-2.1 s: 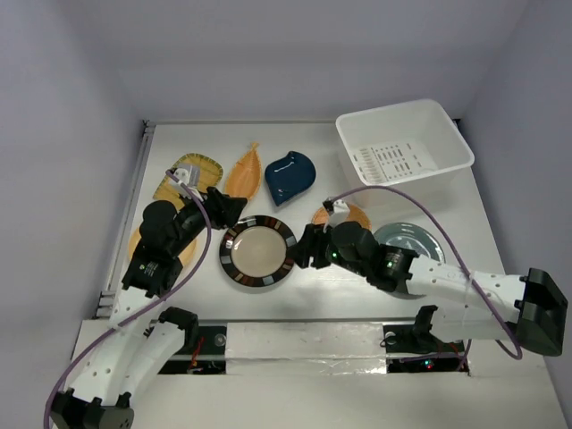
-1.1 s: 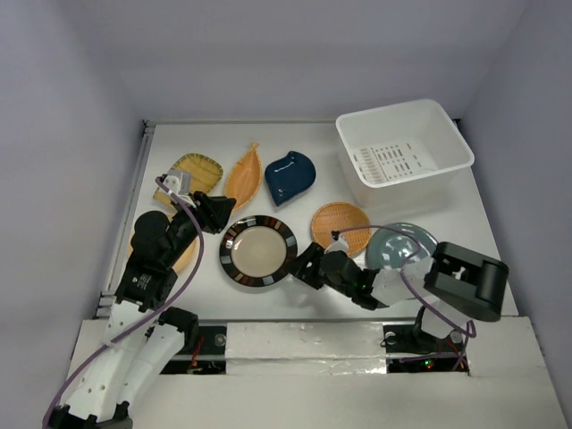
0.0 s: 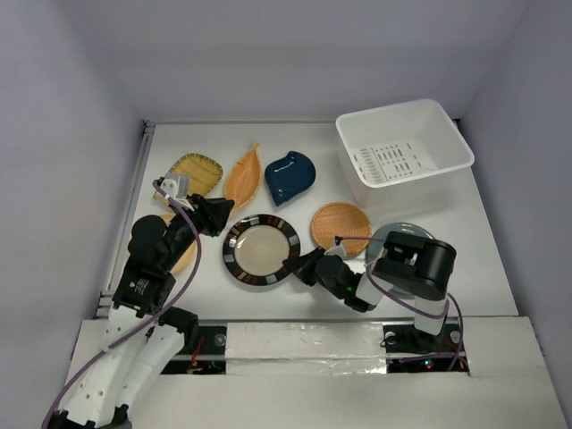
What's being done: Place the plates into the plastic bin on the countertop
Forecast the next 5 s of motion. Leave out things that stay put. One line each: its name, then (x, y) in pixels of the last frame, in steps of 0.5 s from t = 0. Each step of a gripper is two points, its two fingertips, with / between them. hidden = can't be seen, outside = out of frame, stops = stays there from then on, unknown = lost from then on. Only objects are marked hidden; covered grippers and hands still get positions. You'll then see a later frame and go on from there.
cream plate with dark striped rim: (261, 249) (297, 198) (403, 97) (392, 143) (389, 152) (387, 161) (384, 164) stops
round orange wicker plate: (341, 229) (341, 229) (341, 229) (341, 229) (341, 229) (341, 229) (341, 229) (339, 229) (334, 231) (317, 220) (309, 221)
robot's left gripper: (226, 198)/(233, 200) (223, 198)/(230, 200) (222, 200)/(232, 202) (221, 201)/(232, 203) (222, 201)/(233, 204) (242, 206)/(251, 207) (284, 233)/(298, 233) (307, 233)/(320, 231) (311, 227)/(314, 226) (286, 217)/(288, 216) (278, 220)/(279, 220)
robot's right gripper: (286, 260)/(286, 260) (327, 210)/(327, 210) (424, 111)/(424, 111) (409, 149)/(409, 149) (407, 152)/(414, 157) (413, 149)/(430, 160) (431, 136)/(431, 136) (381, 184)/(386, 186) (374, 194)/(382, 196) (328, 229)/(342, 229) (324, 224)/(337, 223)

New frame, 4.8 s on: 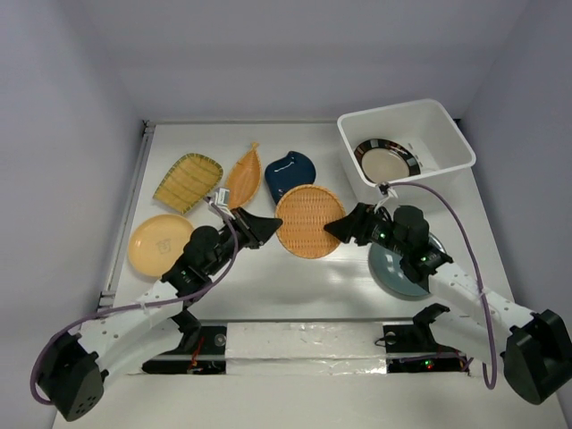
round orange wicker plate: (310, 222) (307, 219) (355, 174) (388, 145) (389, 156) (393, 162) stops
round grey-green plate: (408, 260) (408, 260) (408, 260) (409, 260) (409, 260) (409, 260) (384, 261) (335, 258) (316, 251) (316, 247) (333, 207)
robot's left gripper: (279, 219)/(281, 219) (277, 222)/(282, 221) (317, 240)/(328, 241) (354, 257)/(370, 261) (370, 256)/(385, 260) (375, 258)/(384, 258) (367, 257)/(369, 257) (293, 257)/(295, 255) (277, 239)/(278, 238) (280, 243)/(282, 242) (275, 233)/(280, 230)
robot's right gripper: (324, 226)/(336, 226) (328, 218)/(328, 218) (395, 128)/(395, 128) (405, 150)/(405, 150) (396, 144)/(415, 157) (403, 142)/(425, 157) (396, 172)/(409, 179) (356, 220)/(370, 222) (348, 237)/(363, 244) (335, 242)/(348, 247) (334, 240)/(335, 240)

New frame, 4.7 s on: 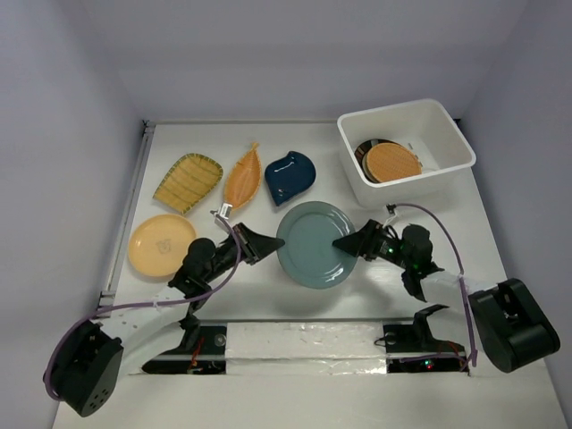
round orange wicker plate: (393, 164) (393, 164) (393, 164) (394, 164) (397, 164) (405, 166) (415, 166) stops
round grey-green plate: (316, 245) (344, 183) (373, 132) (400, 150) (395, 153) (397, 157) (398, 162) stops
dark blue leaf-shaped dish: (290, 177) (290, 177) (290, 177) (290, 177) (290, 177) (290, 177) (290, 177) (294, 179) (293, 190) (291, 190) (307, 190)
robot's left gripper: (282, 239)/(283, 239) (265, 217)/(273, 216) (245, 210)/(258, 207) (248, 218)/(262, 214) (254, 215)/(271, 211) (261, 207)/(279, 202) (269, 201)/(281, 197) (279, 192)/(282, 190) (264, 199)/(267, 198) (260, 207)/(262, 206) (259, 213)/(268, 211)
robot's right gripper: (332, 243)/(340, 244) (338, 229)/(338, 229) (404, 127)/(405, 128) (419, 148)/(420, 149) (412, 155)/(413, 156) (416, 146)/(435, 164) (419, 151)/(437, 166) (414, 168)/(425, 174) (342, 215)/(357, 214) (312, 208)/(329, 211) (312, 193)/(314, 194)

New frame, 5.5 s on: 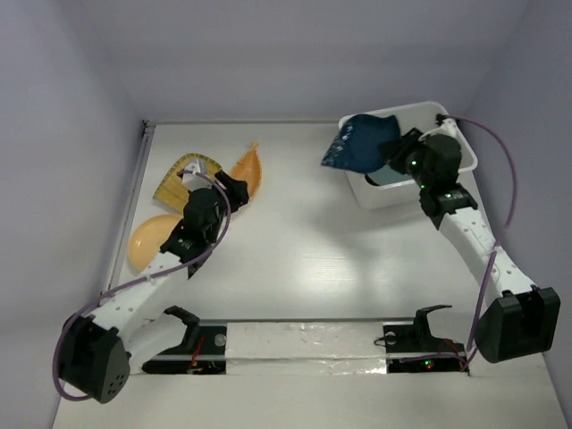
dark blue leaf-shaped dish: (363, 144) (402, 150) (399, 157) stops
orange boat-shaped wicker dish: (243, 180) (243, 180) (243, 180) (245, 180) (258, 185) (272, 190) (280, 197) (298, 186) (382, 128) (395, 135) (398, 142)
robot's left gripper: (228, 189)/(243, 181) (209, 192)/(224, 182) (219, 192)/(233, 183) (225, 195)/(236, 188) (235, 191)/(237, 190) (247, 185)/(249, 183) (255, 192)/(256, 191) (249, 195)/(258, 192) (222, 195)/(236, 194) (201, 204)/(222, 206) (202, 210)/(224, 213)
robot's right gripper: (379, 145)/(382, 147) (418, 152)/(422, 154) (414, 156)/(418, 159) (418, 135)/(439, 153) (402, 158)/(402, 158) (312, 192)/(331, 192) (295, 194)/(313, 197) (308, 180)/(309, 180) (414, 126)/(415, 127) (416, 132)/(417, 133) (435, 156)/(436, 157)

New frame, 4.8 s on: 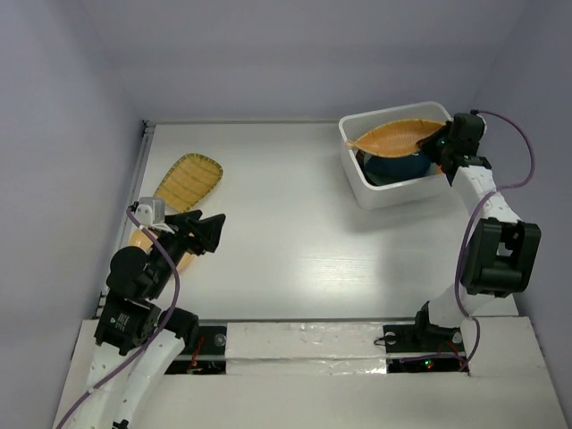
orange boat-shaped wicker dish: (398, 139) (398, 148) (398, 156) stops
round yellow plastic plate: (162, 245) (162, 245) (162, 245) (162, 245) (162, 245) (183, 250) (201, 254) (209, 255) (227, 258) (370, 123) (393, 140)
robot's left gripper: (202, 210)/(224, 213) (201, 210)/(223, 214) (202, 210)/(223, 214) (201, 211)/(204, 211) (191, 211)/(199, 211) (191, 211)/(199, 211) (191, 212)/(200, 211) (191, 212)/(200, 211) (190, 211)/(200, 210) (200, 206)/(209, 204) (214, 207)/(222, 203)
robot's right gripper: (422, 144)/(423, 145) (429, 160)/(430, 160) (429, 139)/(440, 149) (270, 189)/(270, 189) (183, 230)/(199, 227) (192, 240)/(203, 237) (220, 245)/(235, 240) (235, 244)/(250, 240) (259, 242)/(259, 242) (402, 138)/(402, 138) (430, 156)/(431, 156)

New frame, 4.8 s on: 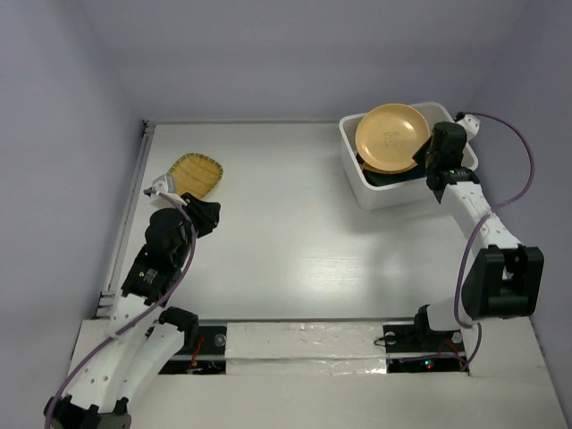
round yellow plastic plate: (392, 138) (395, 143) (398, 149) stops
green-edged bamboo scoop tray: (189, 182) (189, 182) (189, 182) (189, 182) (192, 181) (211, 176) (231, 176) (252, 187) (298, 182) (382, 144) (402, 146)
robot's left gripper: (213, 206)/(218, 203) (207, 217)/(223, 203) (176, 218)/(185, 198) (179, 217)/(182, 199) (188, 206)/(187, 199) (194, 203)/(193, 201) (214, 187)/(215, 186) (230, 208)/(231, 207) (234, 212)/(240, 210) (214, 204)/(240, 208) (212, 207)/(240, 211)
robot's right gripper: (425, 150)/(425, 150) (421, 150)/(436, 163) (416, 146)/(430, 155) (396, 155)/(410, 159) (398, 154)/(410, 157) (376, 166)/(376, 166) (299, 198)/(318, 194) (283, 191)/(301, 186) (294, 180)/(295, 180) (421, 131)/(422, 131) (417, 139)/(434, 157)

